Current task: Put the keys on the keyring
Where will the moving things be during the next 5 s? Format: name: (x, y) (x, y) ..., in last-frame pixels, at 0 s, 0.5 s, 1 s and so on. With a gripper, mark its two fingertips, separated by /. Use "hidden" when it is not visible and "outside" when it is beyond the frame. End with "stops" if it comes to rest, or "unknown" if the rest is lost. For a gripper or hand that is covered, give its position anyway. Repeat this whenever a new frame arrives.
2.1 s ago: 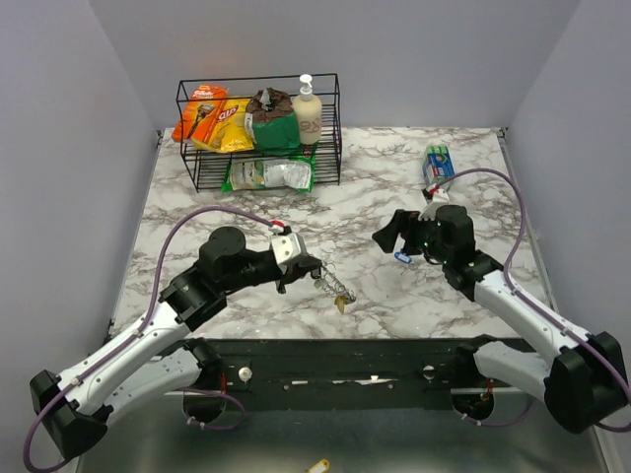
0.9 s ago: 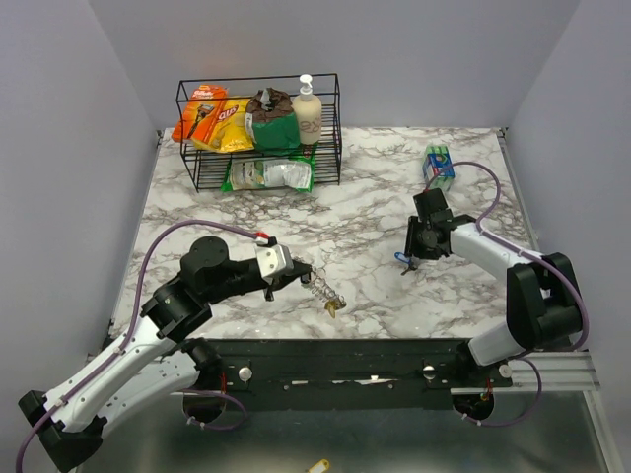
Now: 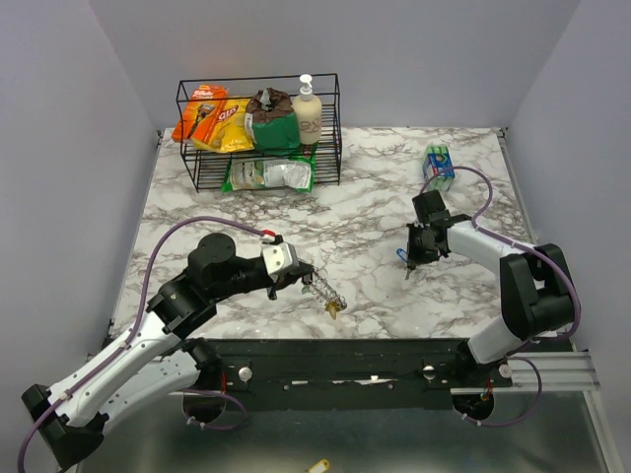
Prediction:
metal disc keyring with tagged keys: (324, 288) (323, 290) (322, 291) (326, 294) (329, 297) (334, 297) (335, 297) (338, 299) stops
key with blue tag: (405, 261) hidden (367, 262) (355, 261) (346, 262) (349, 276) (342, 282) (337, 286) (334, 286) stops
robot's left gripper: (315, 269)/(315, 269) (314, 270)/(314, 270) (312, 272)/(312, 272) (310, 280)/(310, 280) (318, 279)/(318, 279) (324, 292)/(324, 292) (325, 291)/(325, 291) (329, 285)/(329, 285) stops
robot's right gripper: (411, 262)/(411, 262) (404, 249)/(404, 249) (374, 252)/(374, 252) (356, 262)/(356, 262) (347, 254)/(347, 254) (351, 269)/(351, 269) (344, 277)/(344, 277) (338, 281)/(338, 281) (334, 284)/(334, 284) stops

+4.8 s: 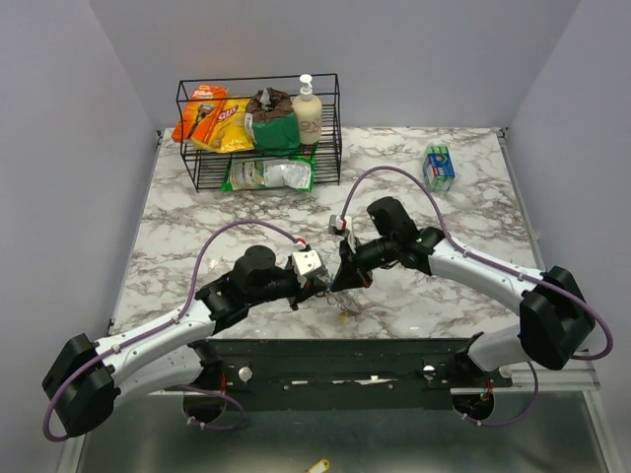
metal disc keyring with tagged keys: (341, 299) (341, 299) (340, 299) (338, 298) (340, 299) (341, 300) (342, 300) (340, 302) (338, 305) (336, 307) (332, 308)
key with blue tag: (332, 285) (331, 282) (330, 283) (331, 288) (332, 292) (334, 295) (334, 300) (333, 302) hidden hidden hidden
robot's right gripper: (332, 288)/(332, 288) (333, 285)/(333, 285) (333, 285)/(333, 285) (333, 286)/(333, 286) (330, 289)/(330, 289) (329, 289)/(329, 289) (329, 290)/(329, 290) (329, 289)/(329, 289) (329, 290)/(329, 290) (330, 292)/(331, 285) (338, 292)/(340, 265)

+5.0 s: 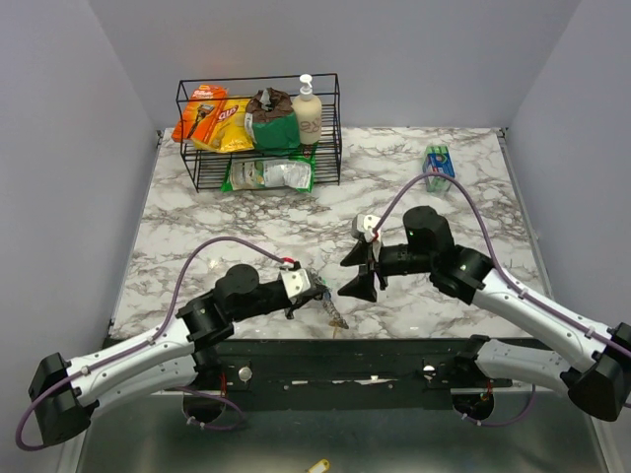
robot's left gripper: (327, 289)/(327, 289) (332, 294)/(332, 294) (333, 292)/(333, 292) (334, 291)/(334, 291) (332, 291)/(332, 291) (326, 279)/(329, 291) (328, 281)/(329, 299) (333, 278)/(331, 292) (336, 284)/(335, 291) (339, 283)/(338, 289) (342, 280)/(341, 286)
robot's right gripper: (338, 292)/(340, 265) (340, 295)/(338, 279) (336, 298)/(333, 283) (334, 291)/(333, 290) (333, 290)/(333, 290) (334, 289)/(334, 289) (334, 287)/(334, 287) (338, 291)/(338, 291) stops

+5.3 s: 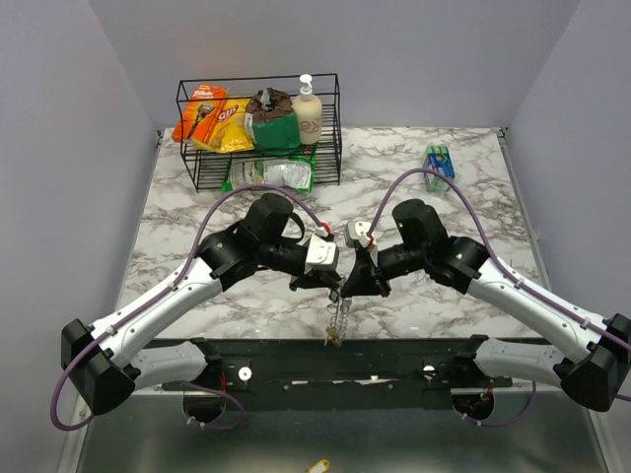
metal disc keyring with tagged keys: (338, 314) (336, 314) (335, 312) (334, 313) (335, 314) (335, 313) (335, 313) (335, 313) (337, 313) (340, 309) (340, 301)
robot's right gripper: (340, 294)/(340, 294) (340, 293)/(340, 293) (340, 293)/(340, 293) (340, 293)/(340, 293) (340, 292)/(340, 292) (340, 293)/(340, 293) (340, 293)/(340, 293) (339, 293)/(339, 293) (340, 292)/(340, 292) (342, 294)/(342, 288) (346, 280)/(351, 248)

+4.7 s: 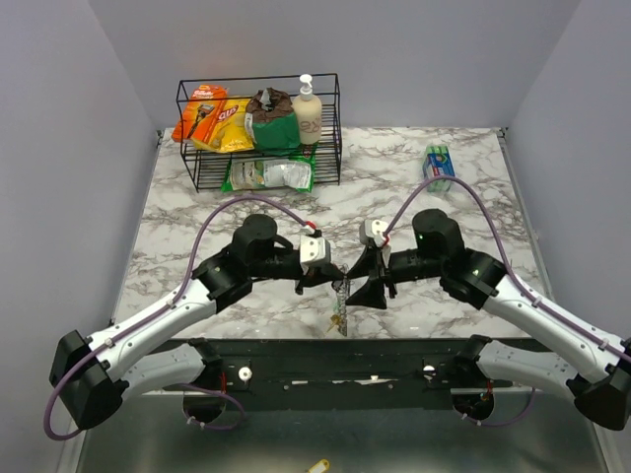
metal disc keyring with tagged keys: (341, 304) (339, 299) (335, 318) (333, 327) (333, 327) (333, 327) (331, 314) (328, 293) (329, 283) stops
key with blue tag: hidden hidden (333, 332) (333, 332) (333, 332) (333, 331) (328, 318) (324, 298) (324, 287) stops
robot's left gripper: (345, 278)/(345, 278) (342, 270)/(342, 270) (335, 260)/(335, 260) (320, 258)/(320, 258) (303, 243)/(323, 258) (270, 230)/(298, 236) (264, 233)/(292, 238) (263, 234)/(291, 239) (262, 235)/(291, 239) (260, 235)/(288, 236) (249, 233)/(278, 229)
robot's right gripper: (345, 300)/(345, 276) (346, 269)/(354, 237) (349, 260)/(353, 234) (342, 272)/(348, 246) (336, 290)/(345, 274) (331, 319)/(331, 319) (325, 297)/(325, 297) (326, 278)/(326, 278) (332, 266)/(332, 266) (349, 235)/(376, 228) (385, 231)/(418, 228)

